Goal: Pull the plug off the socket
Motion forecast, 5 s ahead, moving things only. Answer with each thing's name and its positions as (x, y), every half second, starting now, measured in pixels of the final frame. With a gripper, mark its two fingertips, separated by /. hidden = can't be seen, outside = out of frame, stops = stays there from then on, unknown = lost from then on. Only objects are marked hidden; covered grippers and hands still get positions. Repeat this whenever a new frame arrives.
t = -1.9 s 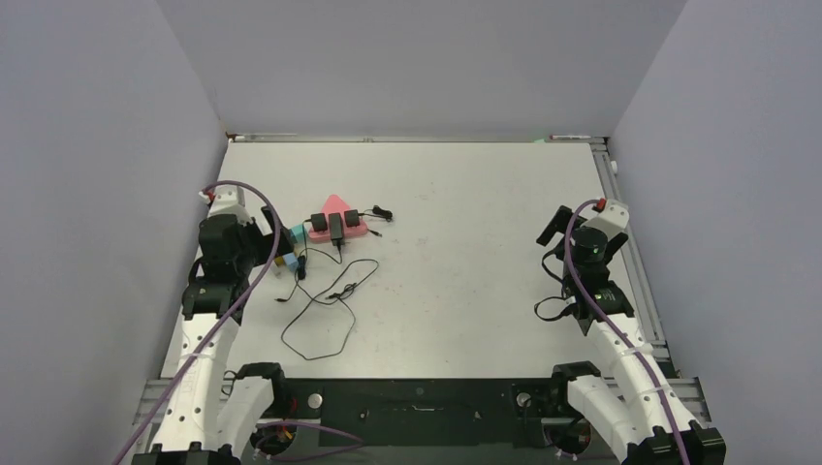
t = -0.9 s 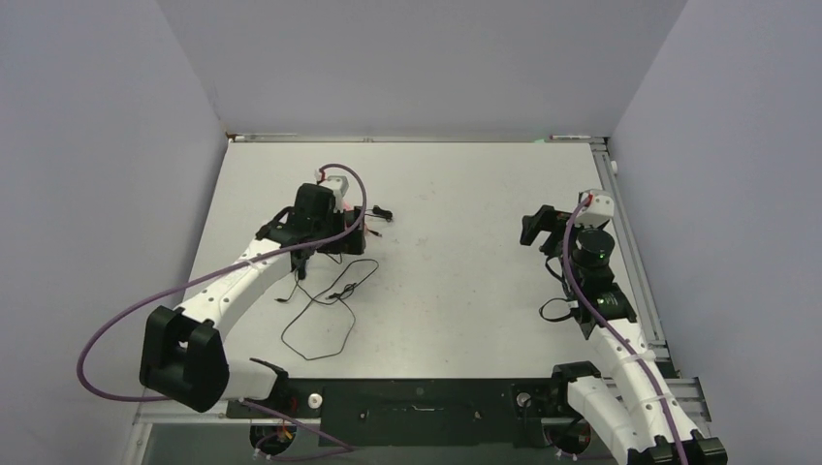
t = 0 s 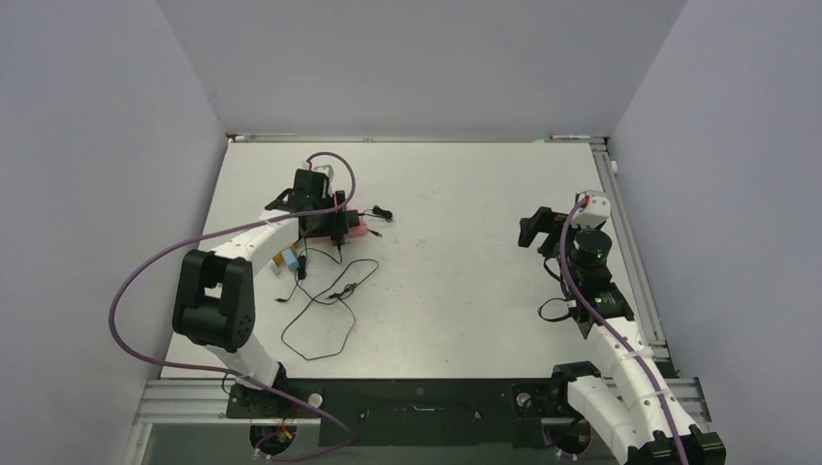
pink triangular socket: (337, 221) (337, 221) (342, 222) (384, 239) (401, 257) stops
black plug with long cable: (337, 229) (337, 229) (342, 229) (373, 245) (385, 262) stops
robot's left gripper: (328, 232)/(348, 230) (334, 231)/(344, 231) (339, 230)/(347, 231) (370, 247)/(377, 251) (382, 264)/(393, 273) (368, 253)/(386, 265) (365, 242)/(388, 242) (373, 239)/(392, 234) (372, 241)/(390, 237) (375, 246)/(388, 243) (382, 240)/(385, 240)
robot's right gripper: (523, 219)/(556, 224) (523, 219)/(556, 224) (522, 219)/(555, 224) (516, 221)/(549, 224) (469, 246)/(502, 237) (409, 301)/(441, 277) (410, 275)/(439, 254) (409, 279)/(432, 258) (403, 277)/(422, 258) (399, 277)/(413, 262) (402, 272)/(408, 266)

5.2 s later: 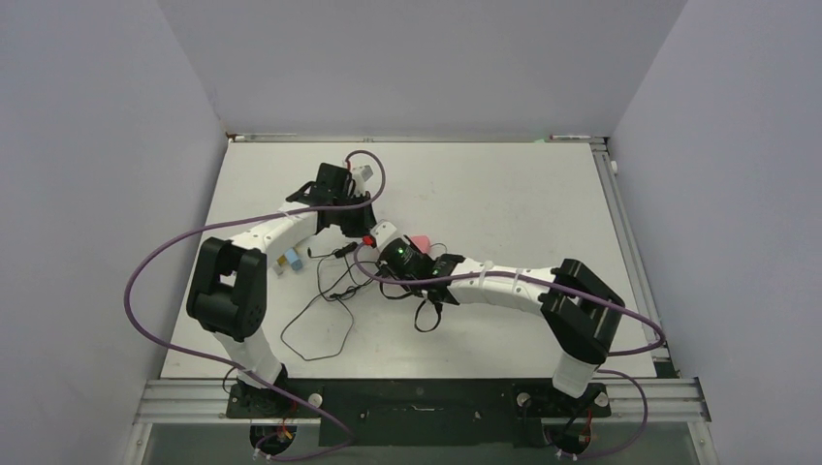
pink triangular socket: (408, 258) (411, 258) (413, 259) (415, 260) (416, 260) (425, 256) stops
black plug with long cable: (387, 265) (389, 265) (391, 265) (392, 265) hidden (402, 258) (401, 261) (401, 263) (401, 263) (401, 263) hidden
robot's left gripper: (384, 237)/(384, 237) (386, 237)/(386, 237) (387, 236)/(387, 236) (389, 238)/(389, 238) (389, 238)/(389, 238) (377, 241)/(397, 242) (380, 245)/(403, 249) (388, 260)/(403, 260) (392, 261)/(404, 260) (397, 261)/(405, 260) (398, 260)/(406, 259)
robot's right gripper: (403, 271)/(409, 265) (408, 269)/(414, 263) (409, 268)/(416, 262) (408, 274)/(414, 268) (405, 276)/(411, 270) (420, 264)/(428, 259) (418, 268)/(425, 263) stops

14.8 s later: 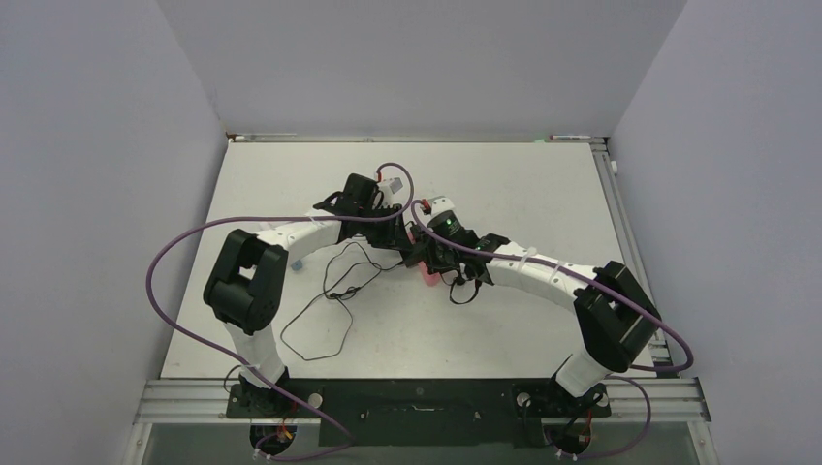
robot's left gripper: (407, 250)/(412, 250) (407, 250)/(413, 250) (406, 254)/(412, 254) (404, 255)/(412, 255) (385, 242)/(405, 244) (394, 243)/(412, 256) (393, 249)/(413, 262) (398, 255)/(408, 260) (400, 259)/(407, 264) stops

